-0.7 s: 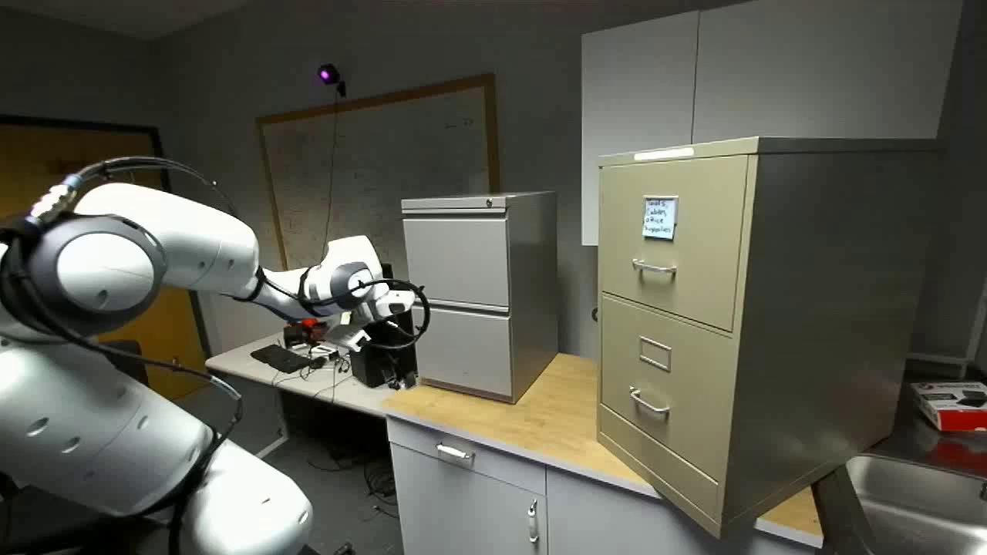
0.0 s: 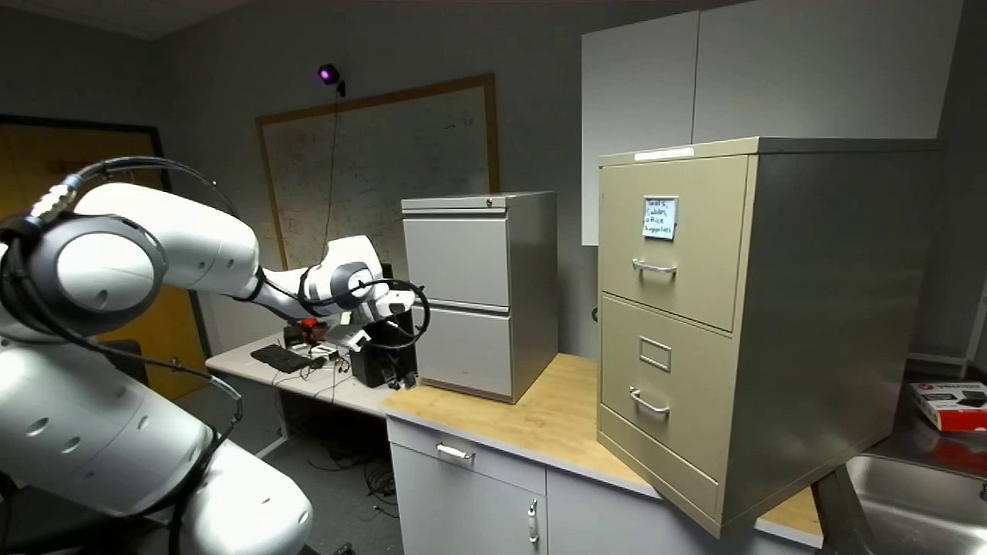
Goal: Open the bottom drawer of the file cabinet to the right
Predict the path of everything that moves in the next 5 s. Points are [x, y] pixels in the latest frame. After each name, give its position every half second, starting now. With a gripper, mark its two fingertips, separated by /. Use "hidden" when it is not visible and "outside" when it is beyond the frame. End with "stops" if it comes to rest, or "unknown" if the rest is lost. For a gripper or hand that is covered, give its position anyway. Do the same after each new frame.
gripper: [412, 382]/[392, 374] [427, 387]/[408, 377] [480, 403]/[464, 383] [544, 432]/[531, 401] [591, 413]/[578, 379] [609, 430]/[598, 395] [639, 445]/[627, 408] [660, 437]/[647, 400] [669, 427]/[654, 391] [664, 432]/[649, 397] [659, 435]/[644, 404]

